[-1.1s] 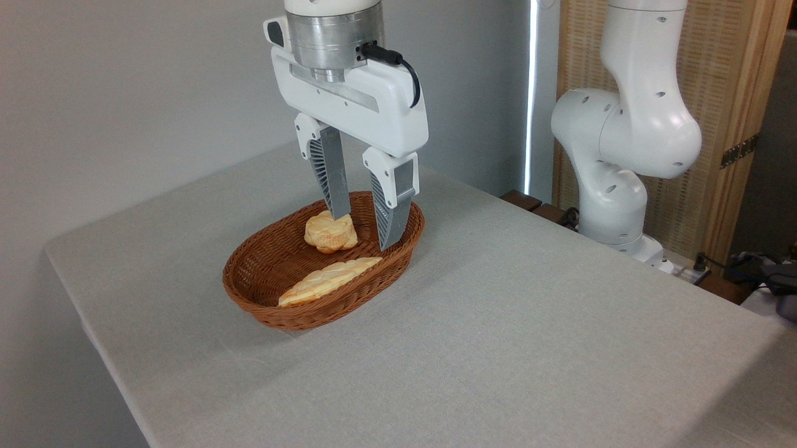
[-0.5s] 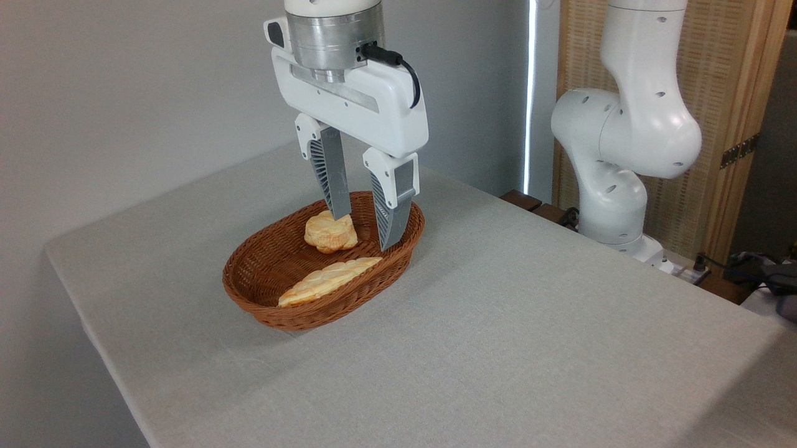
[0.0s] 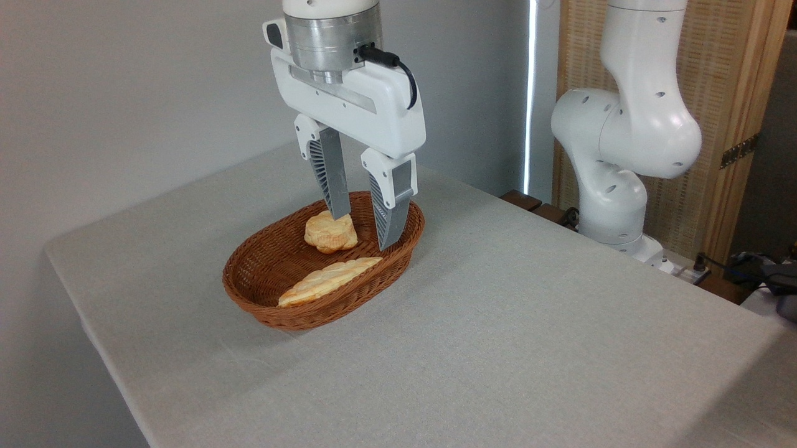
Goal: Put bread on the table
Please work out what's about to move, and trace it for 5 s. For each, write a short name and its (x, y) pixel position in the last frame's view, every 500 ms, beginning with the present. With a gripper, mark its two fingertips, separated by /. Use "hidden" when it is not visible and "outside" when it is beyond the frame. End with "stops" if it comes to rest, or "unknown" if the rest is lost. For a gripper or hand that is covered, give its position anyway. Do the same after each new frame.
robot gripper: (341, 217)/(382, 249) (339, 215)/(377, 249) (309, 208)/(352, 226) (296, 205)/(342, 214) (292, 214)/(342, 214) (303, 222)/(351, 221) (306, 229)/(353, 228) (307, 233)/(352, 231) (310, 231)/(348, 231) (308, 228)/(338, 231) (301, 226)/(332, 231)

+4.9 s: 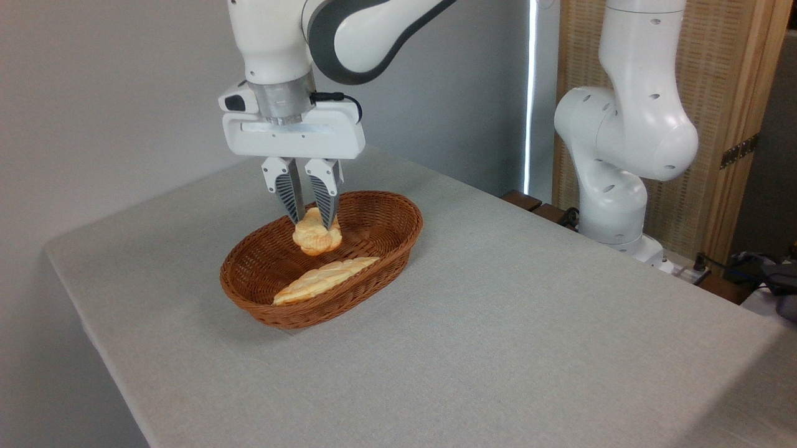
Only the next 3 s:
round bread roll: (316, 231) (335, 235) (374, 280) (381, 291) (370, 312) (368, 328) (379, 331)
robot gripper: (298, 225)/(329, 230) (313, 228)/(347, 235) (350, 269)/(386, 281) (355, 281)/(397, 294) (354, 291)/(406, 302) (334, 274)/(390, 287) (309, 245)/(365, 264)

